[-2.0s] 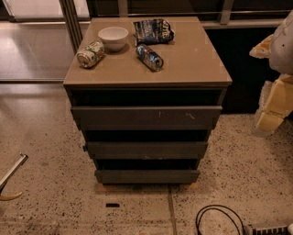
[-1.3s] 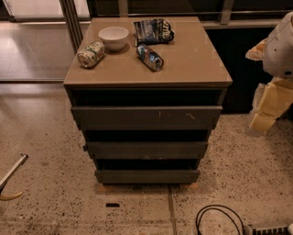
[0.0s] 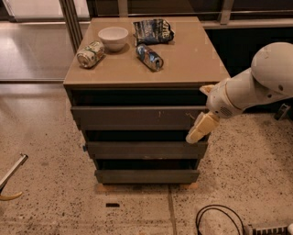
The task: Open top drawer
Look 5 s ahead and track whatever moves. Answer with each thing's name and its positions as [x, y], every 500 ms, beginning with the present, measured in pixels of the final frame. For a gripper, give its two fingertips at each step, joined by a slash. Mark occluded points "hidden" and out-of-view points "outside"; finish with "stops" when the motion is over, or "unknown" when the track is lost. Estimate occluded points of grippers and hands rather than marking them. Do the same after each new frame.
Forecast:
grey top drawer: [146, 110] [146, 110] [146, 110] [146, 110] [146, 110] [146, 110] [146, 110] [146, 112] [146, 116] [146, 119] [146, 122]
robot gripper with yellow fingers: [200, 89]/[189, 141] [200, 90]/[188, 141] [199, 95]/[185, 143] [194, 96]/[179, 139] [188, 97]/[174, 136] [185, 98]/[171, 133] [185, 100]/[171, 131] [181, 108]/[173, 126] [179, 112]/[174, 125] [184, 112]/[176, 142] [192, 112]/[180, 154]

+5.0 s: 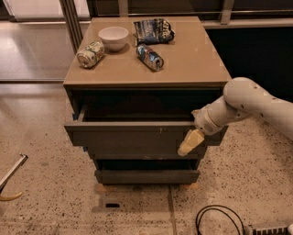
grey top drawer: [146, 122] [147, 125] [146, 128] [146, 129] [146, 131] [146, 132] [146, 134] [146, 135] [146, 137] [146, 140] [146, 143]
robot gripper with yellow fingers: [192, 112]/[180, 154] [192, 122]/[183, 151] [189, 129]/[186, 142] [191, 126]/[185, 148] [192, 124]/[184, 155] [193, 125]/[185, 163] [193, 130]/[187, 176] [194, 133]/[186, 180] [192, 140]/[187, 171] [189, 146]/[187, 162] [188, 151]/[188, 175]

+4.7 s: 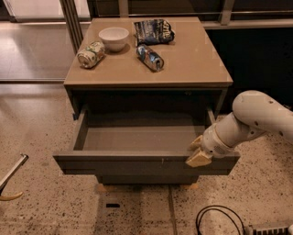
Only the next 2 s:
grey top drawer: [146, 141] [146, 144] [146, 145] [146, 146] [146, 150]
robot gripper with yellow fingers: [189, 147]/[187, 163] [188, 152]/[188, 182] [191, 152]/[191, 195] [193, 153]/[192, 200] [191, 161]/[190, 194]

